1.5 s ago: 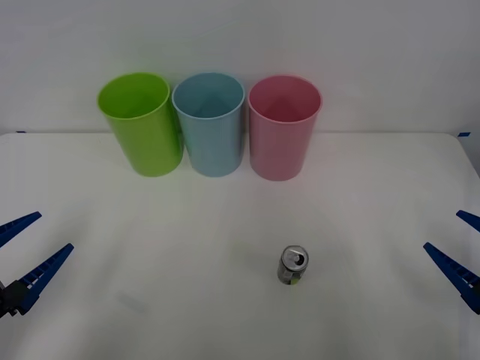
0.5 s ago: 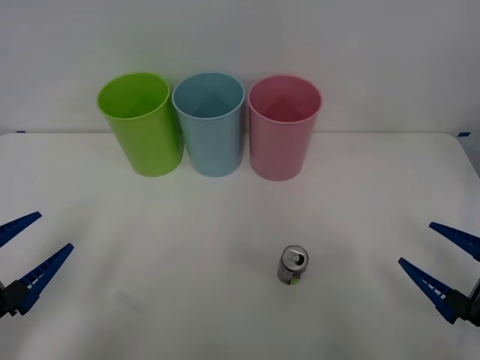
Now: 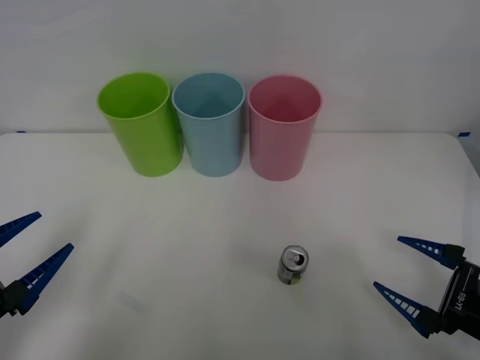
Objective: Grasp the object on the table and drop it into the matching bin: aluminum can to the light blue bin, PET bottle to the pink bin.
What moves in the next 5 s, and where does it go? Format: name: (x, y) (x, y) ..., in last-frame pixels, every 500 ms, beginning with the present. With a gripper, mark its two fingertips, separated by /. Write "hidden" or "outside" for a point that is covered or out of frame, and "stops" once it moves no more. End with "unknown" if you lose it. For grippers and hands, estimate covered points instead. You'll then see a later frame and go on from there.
black aluminum can: (293, 265) (293, 265) (293, 265) (293, 265) (293, 265) (293, 265) (293, 265) (293, 262) (293, 252) (293, 235) (295, 206)
robot's right gripper: (379, 280)/(401, 239) (344, 296)/(359, 253) (312, 295)/(329, 254) (290, 289)/(309, 249) (275, 284)/(295, 246) (268, 282)/(290, 244) (272, 274)/(287, 248) (280, 261)/(281, 259) (278, 251)/(279, 249) (278, 231)/(279, 229) (276, 203)/(277, 201)

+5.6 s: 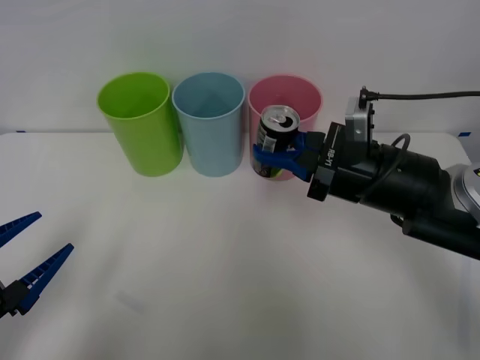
black aluminum can: (275, 142) (237, 77) (215, 58) (193, 43) (190, 46) (197, 71) hidden hidden hidden hidden hidden
robot's right gripper: (254, 136)/(255, 134) (217, 69)/(219, 67) (196, 44)/(197, 43) (178, 33)/(180, 33) (178, 34)/(180, 33) (168, 41)/(200, 25) (171, 61)/(210, 39) (197, 97)/(233, 68) (238, 143)/(273, 110) (284, 187)/(316, 151) (328, 226)/(360, 186)

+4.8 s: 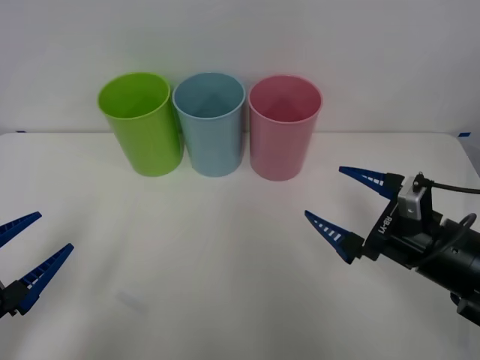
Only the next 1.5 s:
robot's right gripper: (311, 211)/(343, 172) (350, 239)/(385, 200) (378, 256)/(414, 220) (397, 273)/(430, 236)

